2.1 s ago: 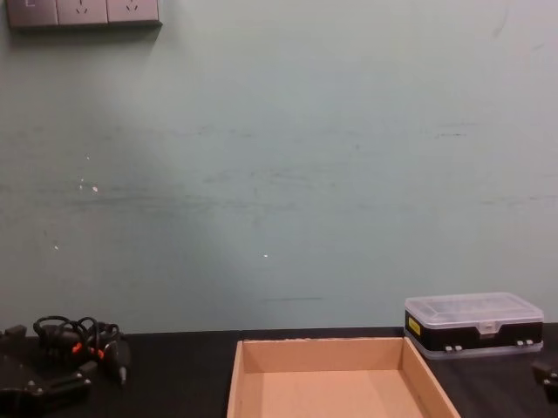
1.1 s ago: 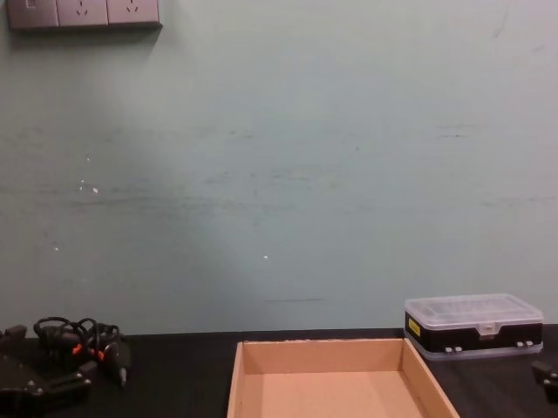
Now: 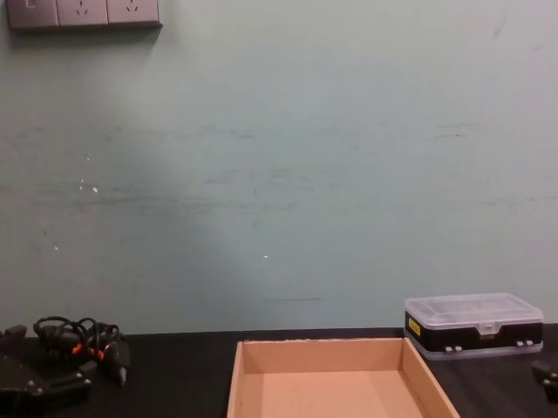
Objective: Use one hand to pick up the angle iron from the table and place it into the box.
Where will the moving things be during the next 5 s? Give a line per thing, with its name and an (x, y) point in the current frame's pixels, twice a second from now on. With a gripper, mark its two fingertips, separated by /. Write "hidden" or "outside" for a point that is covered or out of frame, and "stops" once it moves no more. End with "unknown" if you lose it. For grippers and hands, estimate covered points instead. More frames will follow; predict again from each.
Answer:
robot's right gripper: (539, 371)/outside (542, 363)/outside (553, 329)/outside outside outside outside outside outside outside outside outside

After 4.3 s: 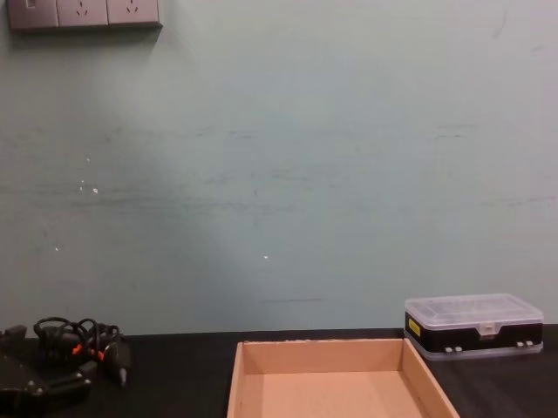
small metal angle bracket: hidden hidden hidden (468, 334) (410, 348) (390, 376) (389, 393) (384, 409) (380, 413) stops
robot's right gripper: outside outside outside (465, 318)/(468, 314) (408, 338)/(411, 334) (382, 367)/(386, 364) (382, 384)/(385, 381) (381, 394)/(384, 391) (376, 384)/(395, 367) (393, 340)/(432, 308) (432, 313)/(466, 268)

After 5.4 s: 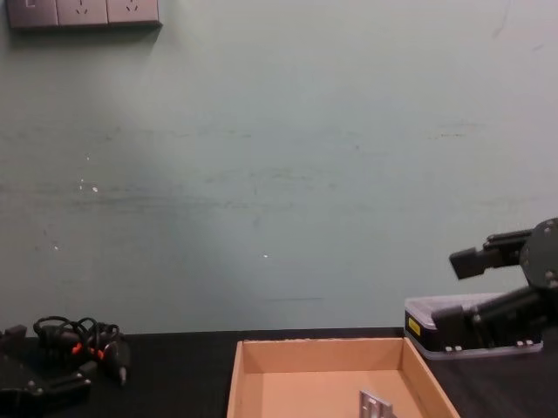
robot's right gripper: (442, 326)/(457, 267) outside outside outside outside outside outside outside (342, 355)/(347, 347) (302, 371)/(307, 365) (301, 396)/(306, 389)

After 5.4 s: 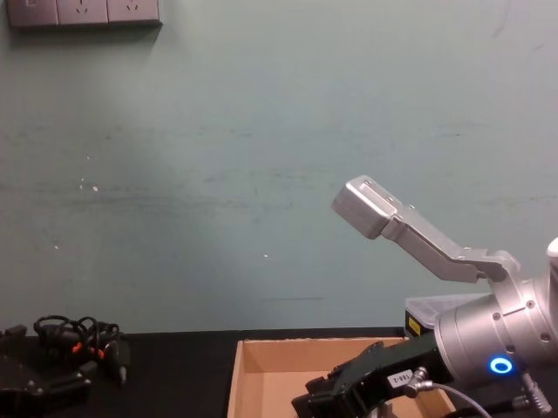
robot's right gripper: (301, 407)/(310, 395) (307, 364)/(337, 334) (335, 318)/(381, 281) (345, 375)/(386, 325) outside outside outside outside outside outside outside

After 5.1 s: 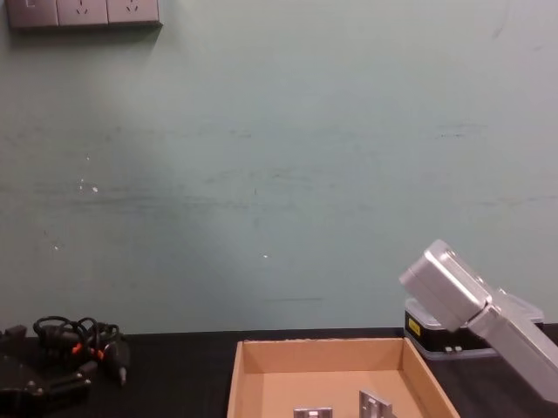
triangular metal angle bracket: hidden (338, 352) (345, 318) (326, 332) (310, 356) (316, 382) (321, 399) stops
robot's right gripper: outside (315, 403)/(340, 373) (341, 306)/(369, 288) (315, 331)/(341, 315) (299, 355)/(323, 339) (303, 378)/(327, 361) (302, 381)/(337, 356) (304, 345)/(352, 313) (369, 303)/(421, 264) (455, 313)/(512, 269) (466, 319)/(525, 275)

